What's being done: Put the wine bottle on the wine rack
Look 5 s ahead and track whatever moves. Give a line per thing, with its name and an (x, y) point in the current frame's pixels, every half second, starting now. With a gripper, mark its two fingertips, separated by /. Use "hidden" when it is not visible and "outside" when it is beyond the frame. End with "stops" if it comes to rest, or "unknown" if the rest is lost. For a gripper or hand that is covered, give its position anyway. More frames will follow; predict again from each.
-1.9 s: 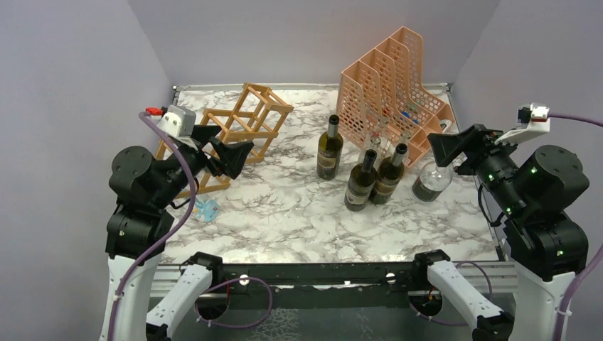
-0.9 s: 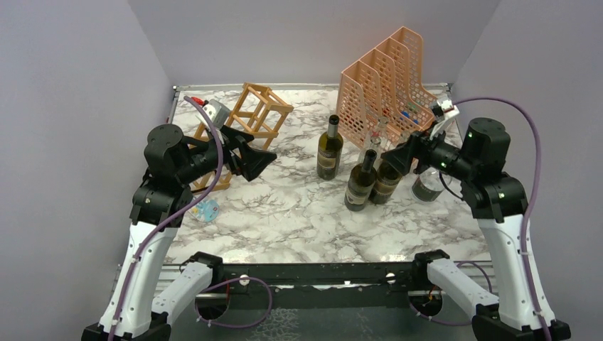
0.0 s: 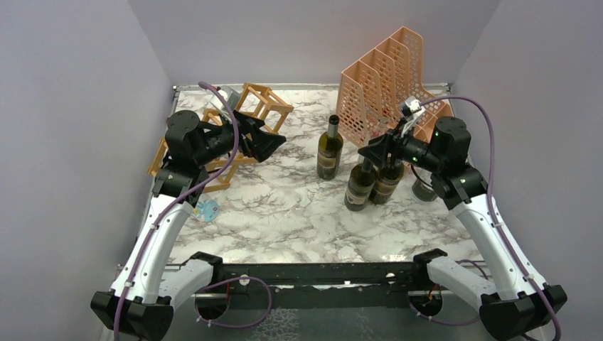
green wine bottle with cream label: (361, 184) (361, 184) (352, 190) (344, 182) (338, 176) (335, 171) (332, 162) (325, 149) (324, 139) (325, 135) (321, 134)
robot's left gripper: (266, 122)/(286, 137) (267, 124)/(287, 139) (277, 134)/(294, 148) (315, 176)/(326, 199) (326, 177)/(335, 200) (333, 178)/(338, 200) (329, 168)/(335, 193) (318, 132)/(317, 157) (322, 115)/(315, 134) stops
robot's right gripper: (360, 149)/(368, 142) (352, 161)/(362, 151) (353, 160)/(357, 155) (352, 150)/(356, 146) (345, 141)/(348, 136) (342, 145)/(343, 139) (352, 139)/(361, 121) (361, 145)/(374, 122) (354, 162)/(363, 147) (348, 174)/(355, 163) (343, 171)/(348, 165)

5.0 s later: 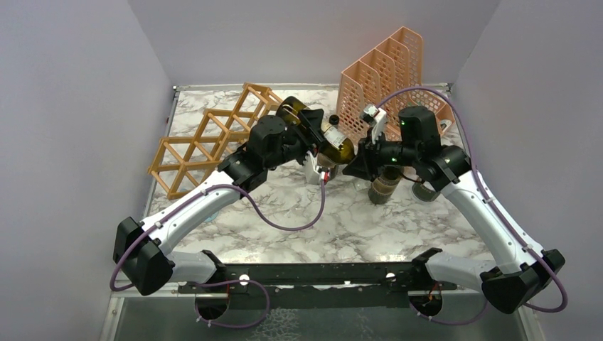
green wine bottle with cream label: (321, 134) (320, 125) (313, 126) (290, 162) (283, 176) (280, 173) (274, 168) (266, 163) (257, 156) (250, 151) (246, 146)
robot's left gripper: (325, 113)/(316, 132) (313, 110)/(315, 137) (261, 110)/(292, 136) (223, 125)/(256, 127) (225, 129)/(261, 132) (230, 122)/(266, 123) (222, 113)/(254, 108) (214, 117)/(245, 111) (213, 120)/(244, 115) (212, 122)/(242, 117) (214, 131)/(242, 126)
robot's right gripper: (343, 170)/(347, 165) (341, 162)/(346, 157) (333, 166)/(338, 161) (314, 204)/(319, 198) (304, 205)/(310, 200) (300, 202)/(306, 198) (294, 199)/(300, 195) (287, 191)/(293, 186) (281, 183)/(287, 178) (272, 176)/(278, 171) (266, 171)/(272, 166)

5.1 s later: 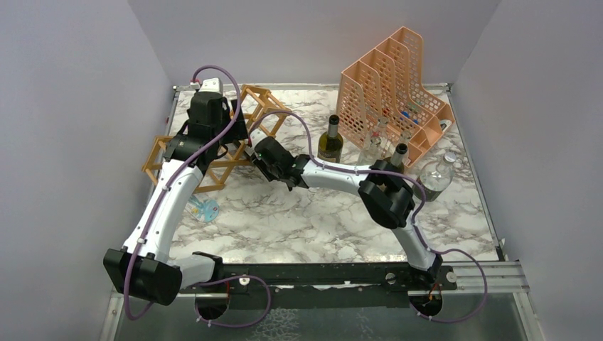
green wine bottle with brown label: (329, 152) (329, 152) (329, 152) (329, 152) (329, 152) (329, 152) (329, 155) (328, 178) (326, 189) stops
robot's left gripper: (215, 131)/(242, 126) (225, 132)/(245, 129) (213, 120)/(240, 115) (204, 115)/(236, 111) (239, 133)/(270, 142) (248, 136)/(278, 149) (261, 140)/(288, 153) (287, 154)/(307, 166) (308, 181)/(322, 198) (316, 181)/(327, 204) (324, 187)/(330, 213)
robot's right gripper: (265, 170)/(270, 165) (263, 166)/(273, 157) (262, 154)/(279, 142) (280, 126)/(301, 116) (322, 108)/(346, 106) (327, 122)/(340, 121) (327, 125)/(336, 123) (328, 150)/(336, 146) (329, 157)/(336, 153) (330, 163)/(335, 156) (328, 163)/(333, 157)

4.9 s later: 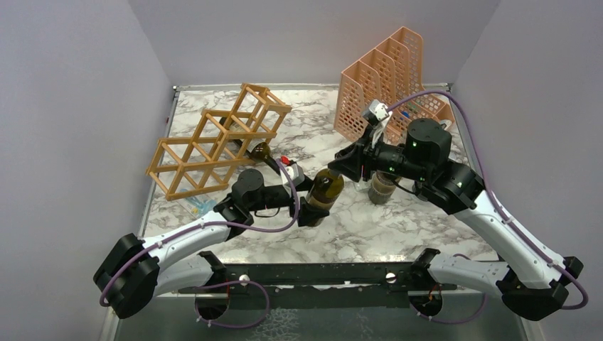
green wine bottle with brown label: (323, 193) (325, 190) (328, 182) (340, 164) (347, 150) (343, 146) (341, 145) (339, 135) (334, 118) (317, 131) (275, 178)
robot's left gripper: (323, 187)/(330, 212) (326, 187)/(331, 211) (329, 177)/(335, 203) (335, 144)/(339, 170) (349, 125)/(347, 143) (350, 125)/(347, 141) (345, 125)/(341, 142) (343, 116)/(342, 139) (308, 114)/(322, 143) (264, 104)/(297, 123) (233, 97)/(272, 107)
robot's right gripper: (329, 163)/(333, 157) (333, 161)/(337, 153) (337, 162)/(346, 145) (368, 147)/(383, 130) (367, 162)/(386, 150) (360, 180)/(373, 172) (356, 184)/(362, 181) (355, 173)/(362, 169) (344, 159)/(352, 156) (334, 169)/(340, 165) (301, 207)/(305, 202)

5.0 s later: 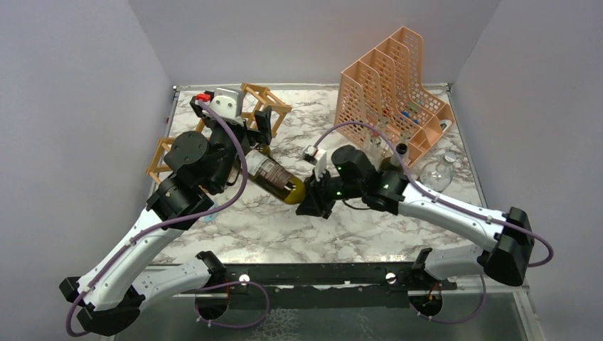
green wine bottle with brown label: (275, 178) (261, 194) (253, 199) (238, 195) (229, 190) (216, 181) (210, 172) (207, 168) stops
robot's left gripper: (231, 97)/(270, 106) (227, 97)/(266, 105) (227, 97)/(267, 105) (225, 98)/(264, 105) (221, 98)/(261, 105) (219, 101)/(259, 110) (219, 101)/(259, 111) (219, 101)/(259, 111) (219, 102)/(259, 111) (217, 99)/(258, 109) (213, 95)/(253, 107)
robot's right gripper: (298, 210)/(301, 204) (281, 223)/(286, 218) (273, 228)/(279, 224) (258, 224)/(264, 220) (245, 220)/(252, 217) (229, 211)/(235, 208) (224, 203)/(231, 201) (216, 194)/(230, 189) (221, 188)/(228, 186) (220, 188)/(236, 182) (252, 163)/(269, 155)

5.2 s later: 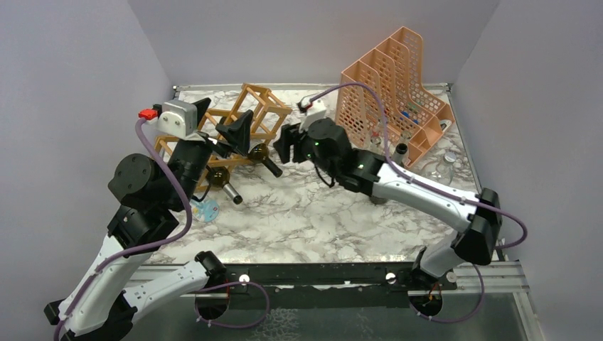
green wine bottle with brown label: (387, 178) (387, 178) (387, 178) (387, 178) (387, 180) (373, 186) (349, 191) (336, 185) (333, 180) (335, 171) (342, 154)
robot's left gripper: (213, 98)/(253, 110) (239, 119)/(274, 130) (255, 127)/(288, 139) (258, 127)/(290, 140) (264, 129)/(295, 142) (302, 158)/(323, 179) (320, 177)/(333, 199) (329, 179)/(339, 204) (330, 178)/(338, 201) (328, 167)/(336, 191) (329, 131)/(336, 154)
robot's right gripper: (274, 144)/(292, 138) (353, 122)/(377, 120) (393, 129)/(420, 132) (393, 146)/(407, 148) (394, 149)/(404, 149) (381, 155)/(390, 152) (351, 160)/(358, 155) (341, 146)/(348, 142) (340, 145)/(346, 140) (354, 153)/(368, 139) (371, 148)/(388, 132)

